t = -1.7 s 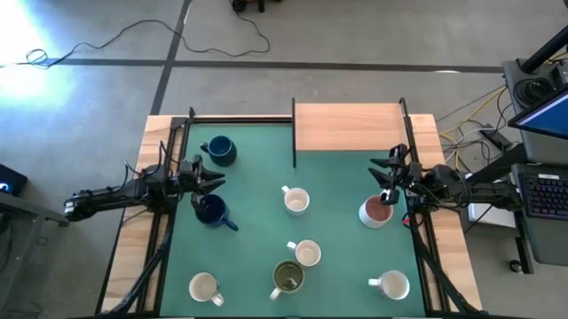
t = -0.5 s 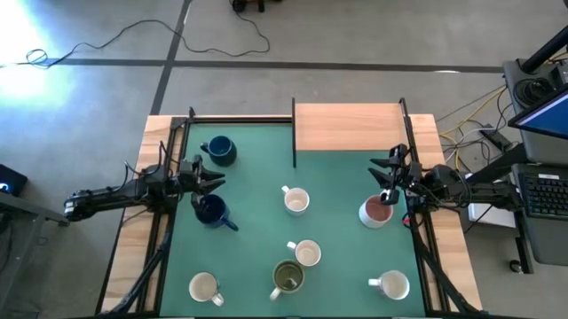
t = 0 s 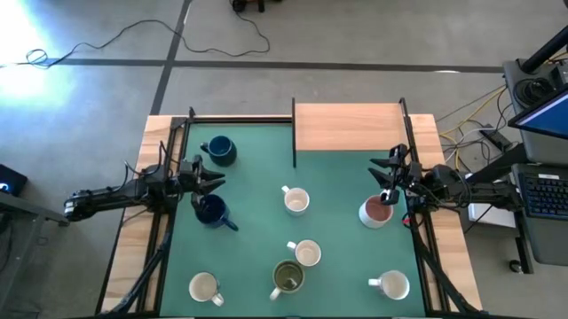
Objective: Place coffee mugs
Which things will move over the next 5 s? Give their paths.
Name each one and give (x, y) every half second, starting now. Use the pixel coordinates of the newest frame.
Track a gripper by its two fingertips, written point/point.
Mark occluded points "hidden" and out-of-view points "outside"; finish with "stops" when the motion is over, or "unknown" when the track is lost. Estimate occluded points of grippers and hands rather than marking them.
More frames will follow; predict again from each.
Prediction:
robot's left gripper: (225, 176)/(226, 181) (225, 176)/(226, 181) (225, 175)/(225, 179) (218, 157)/(220, 160) (219, 153)/(220, 156) (233, 151)/(234, 155) (254, 158)/(256, 162) (272, 185)/(272, 190) (286, 203)/(285, 208) (293, 206)/(291, 212) (292, 206)/(290, 214)

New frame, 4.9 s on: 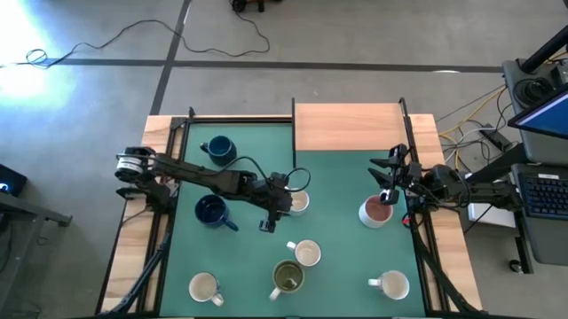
white patterned mug: (296, 201) (298, 199) (300, 197) (306, 189) (312, 181) (312, 163) (309, 140) (305, 130) (305, 128) (306, 125) (308, 120)
robot's left gripper: (292, 206)/(290, 214) (292, 207)/(290, 213) (299, 206)/(298, 209) (306, 201)/(306, 202) (312, 191)/(311, 192) (308, 175)/(308, 177) (306, 149)/(305, 151) (302, 138)/(301, 140) (302, 136)/(300, 138) (307, 130)/(305, 135) (308, 126)/(306, 131)

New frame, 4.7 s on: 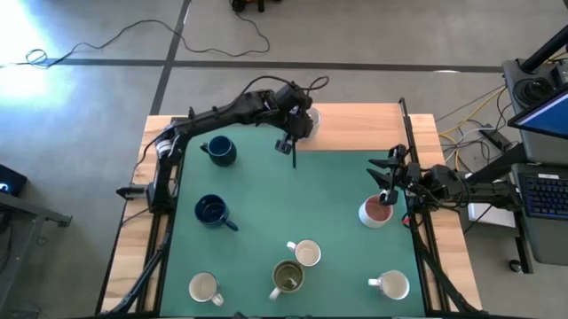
white patterned mug: (307, 123) (309, 118) (310, 113) (309, 108) (308, 104) stops
robot's left gripper: (308, 128)/(306, 134) (308, 126)/(306, 130) (308, 117)/(306, 121) (305, 111)/(303, 115) (302, 105)/(301, 109) (300, 103)/(299, 107) (301, 105)/(300, 110) (291, 119)/(290, 128) (263, 139)/(264, 148) (238, 153)/(242, 161) (219, 154)/(221, 162)

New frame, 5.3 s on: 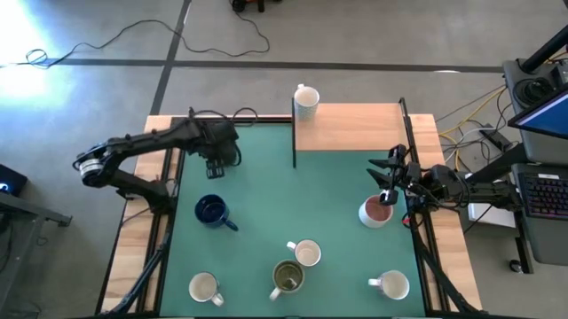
dark teal mug: (221, 151) (221, 151) (221, 151) (225, 155) (228, 160) (232, 165) (237, 166) (242, 167) stops
robot's left gripper: (218, 152)/(219, 160) (223, 156)/(223, 162) (225, 163)/(225, 163) (228, 162)/(228, 162) (235, 161)/(235, 161) (244, 163)/(245, 163) (248, 167)/(249, 168) (247, 167)/(249, 168) (239, 171)/(241, 172) (224, 179)/(226, 180) (222, 172)/(226, 177)

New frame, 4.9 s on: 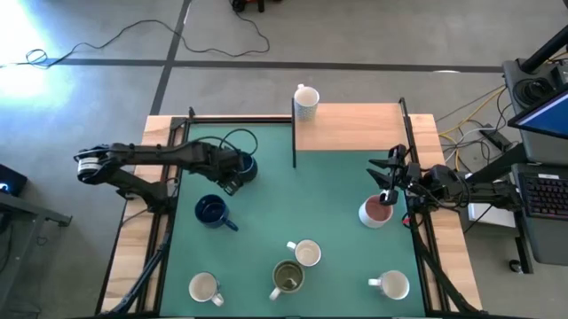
dark teal mug: (242, 167) (243, 167) (250, 166) (266, 172) (282, 175) (295, 173) (307, 167) (313, 155) (315, 139) (315, 134) (312, 132)
robot's left gripper: (222, 173)/(226, 178) (226, 169)/(230, 175) (237, 171)/(239, 173) (255, 175)/(256, 177) (271, 179)/(273, 182) (284, 176)/(285, 179) (290, 168)/(291, 171) (298, 154)/(299, 157) (298, 137)/(300, 140) stops

